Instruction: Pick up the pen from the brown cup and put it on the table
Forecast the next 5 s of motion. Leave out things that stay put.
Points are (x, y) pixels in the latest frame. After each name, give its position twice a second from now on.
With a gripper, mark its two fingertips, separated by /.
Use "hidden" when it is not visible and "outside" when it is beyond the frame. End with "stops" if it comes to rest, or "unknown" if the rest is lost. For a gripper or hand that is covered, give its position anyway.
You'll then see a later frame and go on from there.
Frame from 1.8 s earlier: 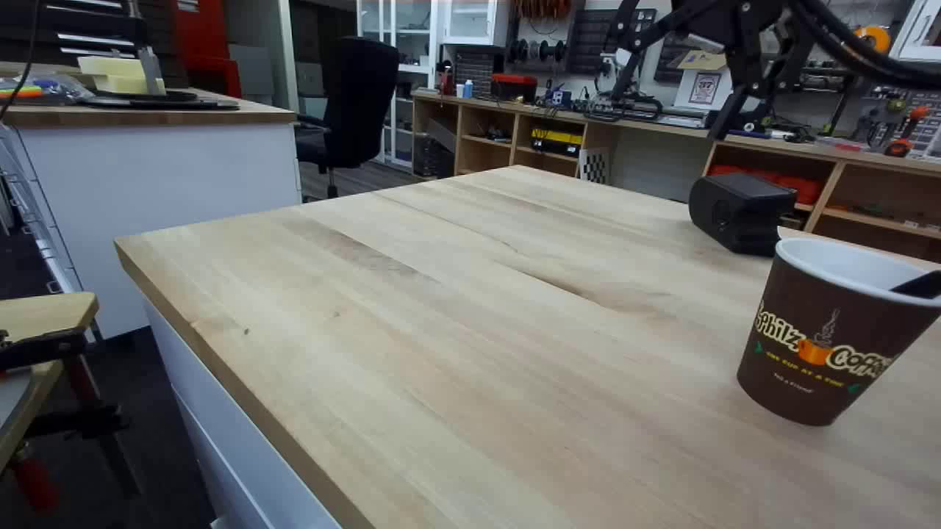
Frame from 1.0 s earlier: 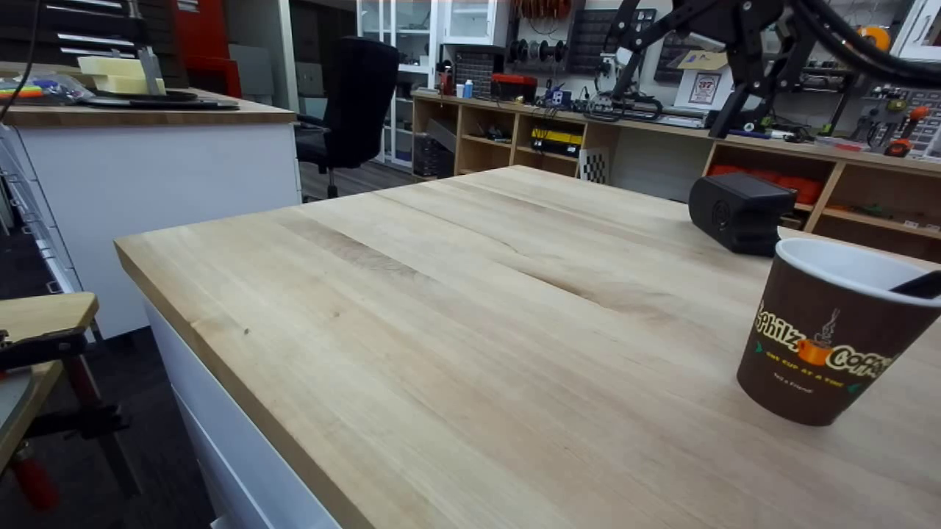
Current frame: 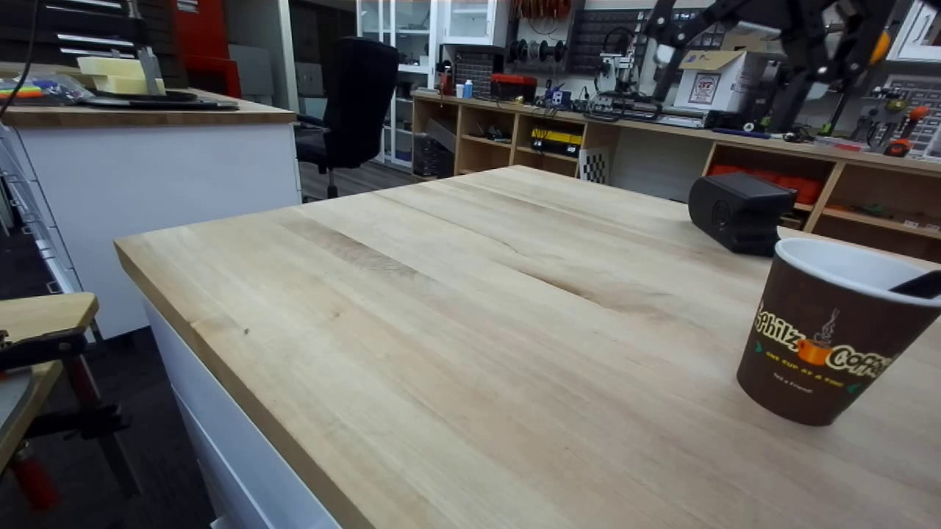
black robot gripper: (656, 100)/(775, 134) outside outside outside (810, 116)/(940, 165) (770, 148)/(928, 210) (725, 186)/(894, 256) (717, 198)/(887, 263) (742, 207)/(902, 265) (779, 227)/(911, 273) (786, 223)/(940, 276)

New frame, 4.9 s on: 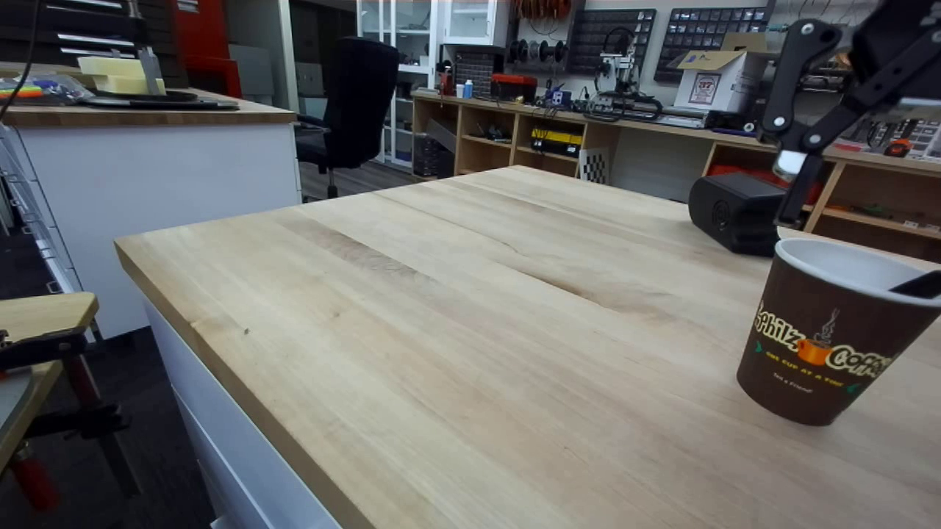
grey marker pen with black cap: (862, 325) (862, 325) (862, 325) (862, 325) (862, 325) (862, 325) (860, 326) (860, 325) (859, 324) (847, 324) (839, 319)
black robot gripper: (784, 223)/(940, 276) (798, 220)/(940, 271) (812, 216)/(940, 266) (837, 221)/(940, 272) (861, 235)/(940, 287) (869, 258)/(940, 300) (895, 268)/(940, 291) (887, 269)/(940, 291) (864, 269)/(937, 295) (869, 278)/(920, 291) (860, 274)/(911, 288)

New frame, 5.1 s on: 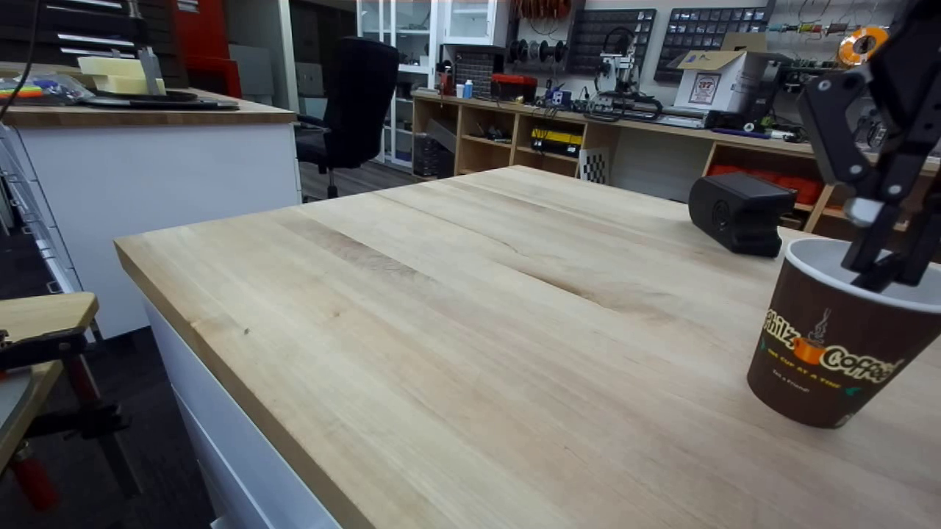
grey marker pen with black cap: (834, 314) (839, 253) (856, 210) (901, 169) hidden (873, 62) (763, 84) (724, 139) (664, 169) (604, 186) (566, 220)
black robot gripper: (854, 269)/(904, 284) (862, 204)/(908, 216) (868, 157)/(913, 168) outside outside (892, 15)/(922, 22) (776, 53)/(801, 57) (735, 114)/(756, 119) (669, 151)/(686, 156) (605, 174)/(618, 178) (568, 162)/(590, 172)

